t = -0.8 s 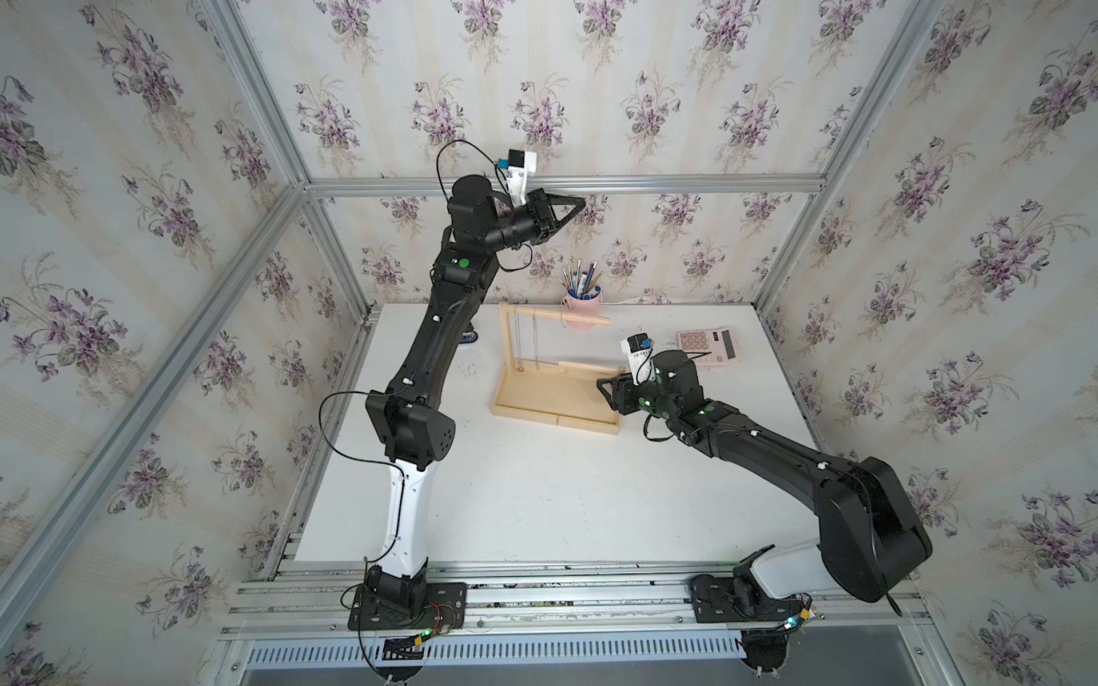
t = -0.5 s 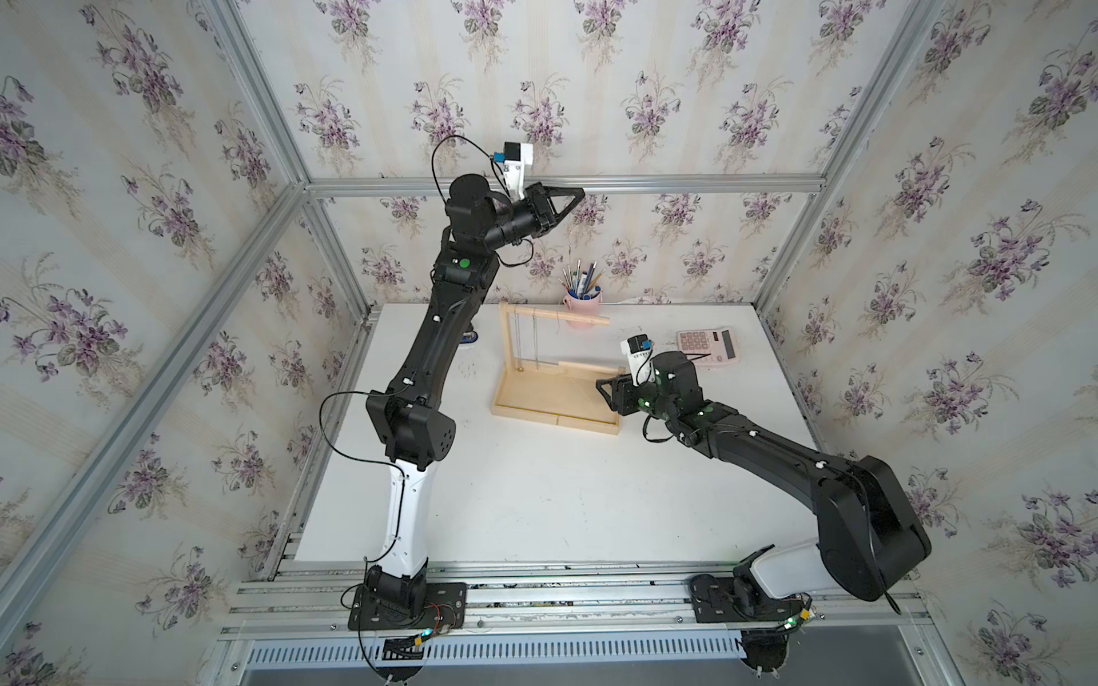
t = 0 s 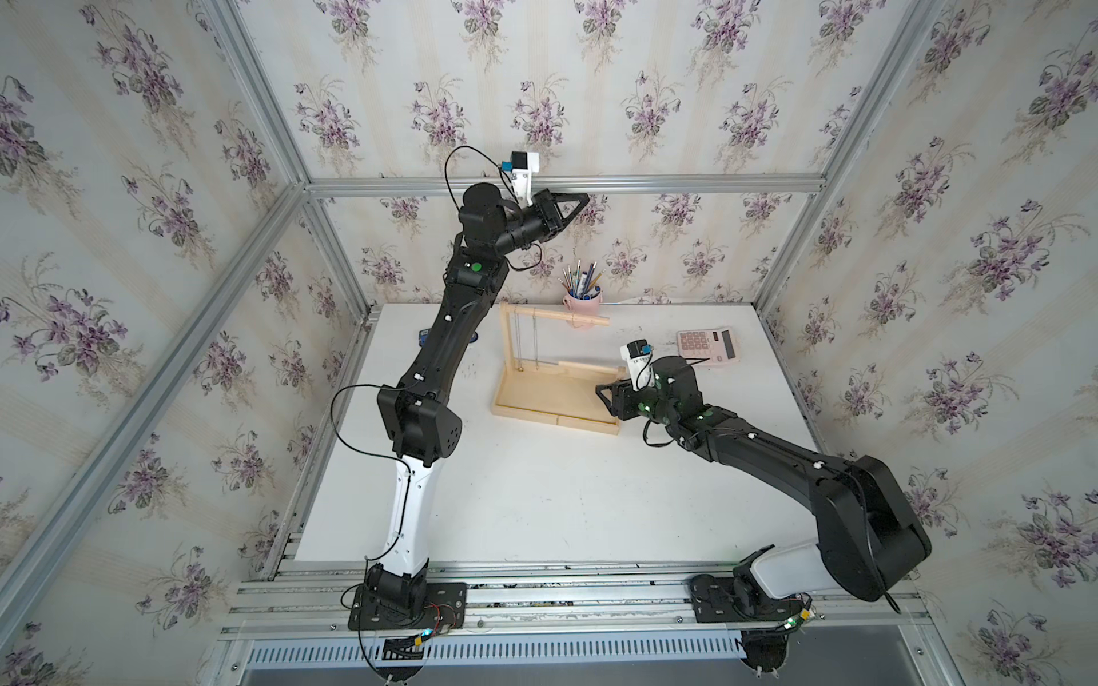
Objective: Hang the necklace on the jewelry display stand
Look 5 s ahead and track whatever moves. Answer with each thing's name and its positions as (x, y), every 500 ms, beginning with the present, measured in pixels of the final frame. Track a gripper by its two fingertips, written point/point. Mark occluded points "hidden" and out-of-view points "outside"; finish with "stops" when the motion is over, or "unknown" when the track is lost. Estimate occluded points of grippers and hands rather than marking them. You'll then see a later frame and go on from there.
thin chain necklace: hidden (575, 331) (574, 334) (573, 336) (571, 334) (565, 340) (564, 361) (564, 372) stops
robot's left gripper: (588, 197)/(588, 197) (598, 230)/(598, 230) (607, 259)/(607, 258) (611, 289)/(615, 286) (601, 296)/(619, 283) (580, 305)/(610, 293) (568, 323)/(601, 315) (555, 351)/(591, 349) (499, 373)/(542, 380) (444, 379)/(489, 382) (419, 388)/(461, 391)
robot's right gripper: (597, 390)/(615, 385) (596, 395)/(614, 390) (594, 399)/(612, 394) (590, 403)/(607, 398) (585, 406)/(602, 401) (584, 408)/(602, 402) (582, 409)/(600, 404) (581, 411)/(598, 406) (598, 366)/(625, 360) (661, 370)/(709, 370) (696, 384)/(742, 392)

